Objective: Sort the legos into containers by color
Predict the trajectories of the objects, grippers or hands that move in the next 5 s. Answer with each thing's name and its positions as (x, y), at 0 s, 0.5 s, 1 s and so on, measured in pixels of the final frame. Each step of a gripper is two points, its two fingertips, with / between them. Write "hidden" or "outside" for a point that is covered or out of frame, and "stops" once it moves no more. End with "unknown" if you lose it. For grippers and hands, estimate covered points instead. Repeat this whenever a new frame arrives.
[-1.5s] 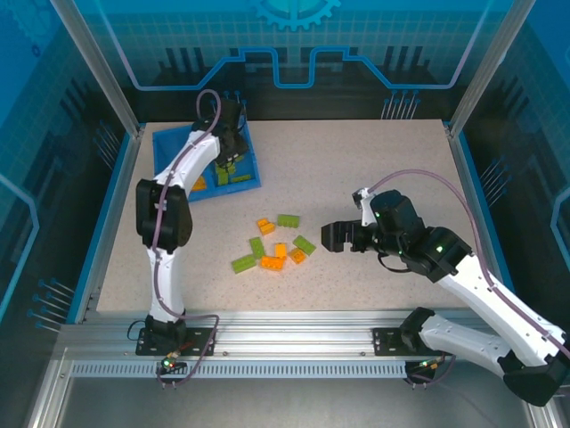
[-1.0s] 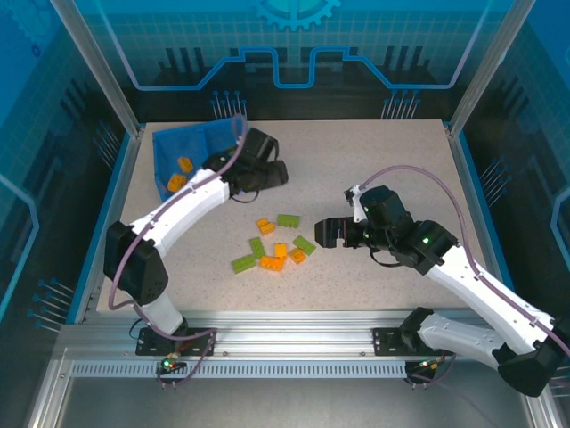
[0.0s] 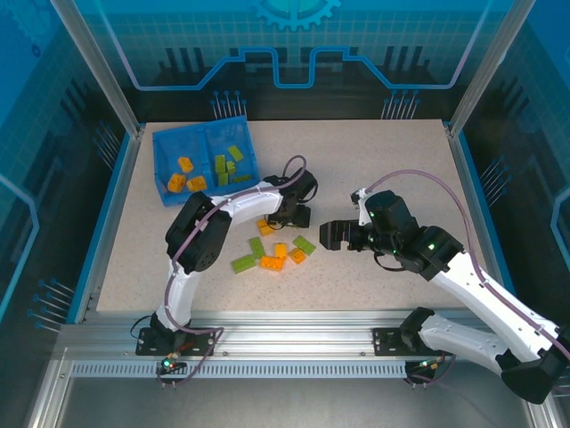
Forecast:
green lego brick: (288, 220) (269, 197) (249, 174) (236, 161) (240, 168) (239, 168) (239, 168) hidden (239, 168) stops
small orange lego brick: (262, 224) (262, 223) (262, 223) (262, 223) (262, 223) (262, 223) hidden hidden (247, 197) stops
orange lego brick: (267, 230) (267, 230) (267, 230) (267, 230) (267, 230) (267, 230) hidden hidden hidden (190, 173) (200, 172)
robot's left gripper: (280, 221)/(301, 223) (277, 211)/(296, 212) (221, 147)/(239, 139) (220, 157)/(239, 145) (234, 162)/(255, 156) (267, 214)/(280, 223) (267, 229)/(275, 237) (270, 221)/(273, 224) (183, 157)/(188, 155) (175, 168)/(183, 162) (186, 174)/(196, 167)

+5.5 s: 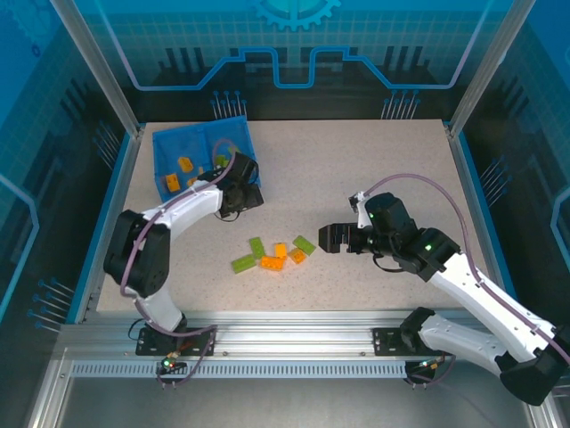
robot's left gripper: (232, 208)/(254, 200) (234, 200)/(257, 197) (238, 198)/(255, 197) (242, 200)/(254, 198) (233, 191)/(246, 189) (167, 144)/(180, 137) (172, 162)/(188, 153) (185, 150)/(204, 140) (236, 210)/(256, 230) (242, 216)/(258, 243) (241, 215)/(257, 243)
robot's right gripper: (322, 235)/(350, 233) (324, 234)/(353, 233) (324, 234)/(353, 233) (324, 234)/(353, 233) (324, 235)/(353, 233) (325, 236)/(353, 234) (327, 236)/(355, 234) (318, 237)/(347, 233) (293, 241)/(318, 233) (294, 247)/(313, 240) (302, 243)/(311, 240)

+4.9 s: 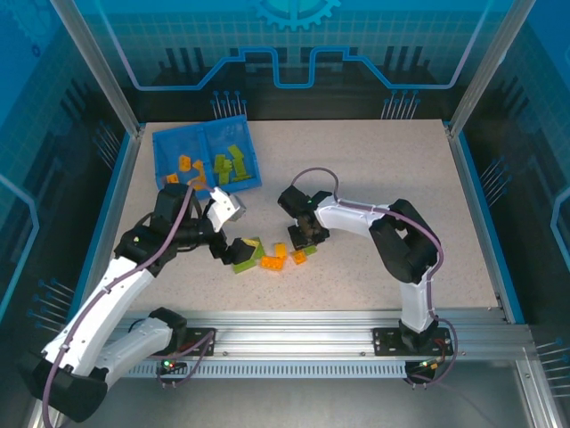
green lego brick: (306, 244) hidden (236, 156) hidden hidden (233, 168) stops
green lego brick: (257, 248) (257, 248) (257, 248) (257, 248) (257, 248) (257, 248) (257, 248) (257, 248) (254, 249) (240, 205) (225, 160)
robot's left gripper: (242, 215)/(258, 243) (217, 204)/(243, 228) (181, 193)/(216, 207) (176, 194)/(212, 208) (174, 196)/(210, 208) (182, 200)/(217, 208) (220, 233)/(248, 222) (242, 251)/(262, 244) (248, 248)/(257, 246) (226, 171)/(235, 167) (215, 143)/(227, 139)
robot's right gripper: (301, 244)/(311, 240) (287, 214)/(296, 210) (234, 163)/(242, 158) (221, 166)/(229, 161) (217, 166)/(230, 158) (239, 140)/(259, 130) (299, 203)/(325, 191) (307, 210)/(334, 202) (305, 212)/(331, 204) (306, 211)/(331, 203) (316, 213)/(342, 205)

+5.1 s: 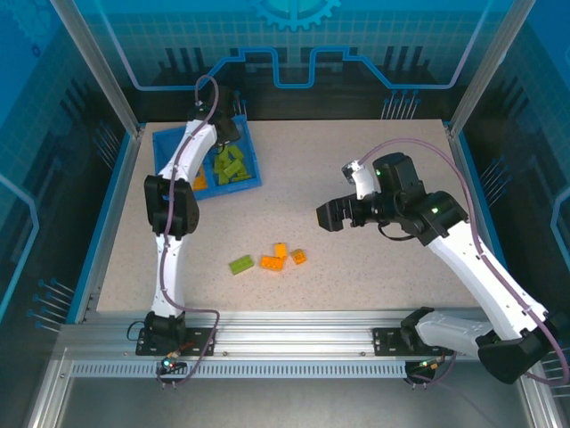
orange lego brick: (281, 251) (281, 251) (281, 251) (281, 251) hidden hidden hidden (188, 172) stops
robot's left gripper: (213, 143)/(229, 137) (219, 151)/(237, 143) (249, 219)/(269, 216) (266, 248)/(286, 246) (272, 251)/(281, 250) (208, 187)/(217, 183) (175, 171)/(183, 166) (177, 171)/(192, 161) (184, 163)/(203, 154) (175, 198)/(209, 201) (185, 206)/(217, 212)
robot's right gripper: (318, 214)/(344, 205) (313, 214)/(340, 208) (299, 225)/(328, 223) (308, 225)/(338, 226) (310, 227)/(340, 228) (312, 225)/(341, 226) (314, 225)/(343, 226) (313, 225)/(343, 226) (282, 236)/(311, 230) (239, 269)/(266, 253) (229, 272)/(252, 256)

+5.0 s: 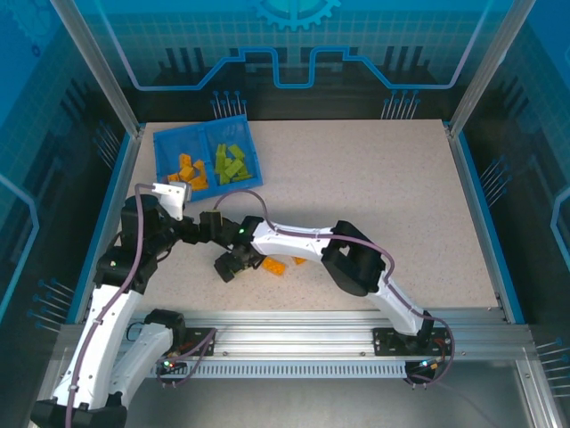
long orange lego brick: (273, 266) (275, 267) (274, 266) (273, 266) (273, 266) (273, 266) (273, 266) (273, 266) (270, 265) (267, 265) (234, 223)
robot's left gripper: (185, 206)/(217, 212) (183, 207)/(215, 216) (167, 205)/(203, 210) (173, 207)/(207, 208) (175, 207)/(208, 208) (177, 208)/(210, 208) (212, 230)/(238, 219) (244, 278)/(265, 252) (266, 275)/(283, 255) (266, 277)/(276, 266) (242, 233)/(251, 225)
robot's right gripper: (229, 272)/(253, 256) (238, 269)/(254, 258) (231, 183)/(250, 178) (223, 170)/(240, 166) (218, 167)/(239, 164) (214, 150)/(240, 146) (272, 187)/(298, 176) (309, 230)/(336, 220) (318, 227)/(347, 218) (330, 225)/(360, 219) (327, 226)/(356, 220)

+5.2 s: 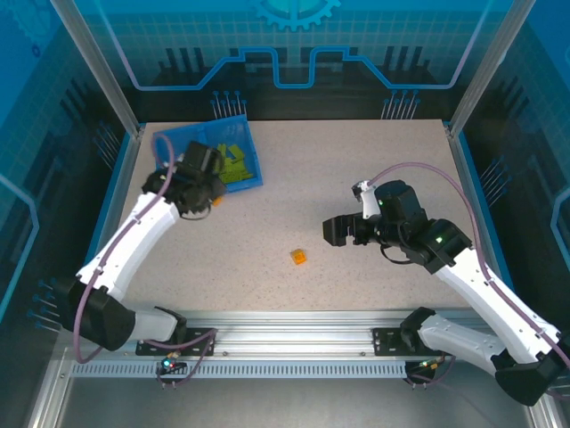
long orange lego brick: (214, 196) (181, 155) (178, 157) (174, 160) (172, 161) (172, 161) (172, 161) (172, 161) hidden hidden hidden
small orange lego brick: (298, 257) (298, 257) (298, 257) (298, 257) (298, 257) (298, 257) (295, 258) hidden hidden hidden (191, 156)
robot's left gripper: (206, 198)/(215, 189) (171, 155)/(181, 147) (181, 154)/(192, 143) (224, 198)/(236, 186) (276, 251)/(297, 238) (285, 263)/(305, 255) (288, 263)/(298, 259) (278, 226)/(287, 221) (187, 168)/(194, 161) (178, 153)/(186, 143) (181, 169)/(192, 155)
robot's right gripper: (326, 226)/(355, 220) (324, 224)/(353, 219) (324, 220)/(353, 215) (324, 211)/(354, 211) (335, 218)/(366, 220) (341, 220)/(373, 222) (341, 220)/(372, 222) (339, 223)/(370, 225) (340, 223)/(371, 225) (339, 222)/(370, 225) (349, 220)/(383, 222)

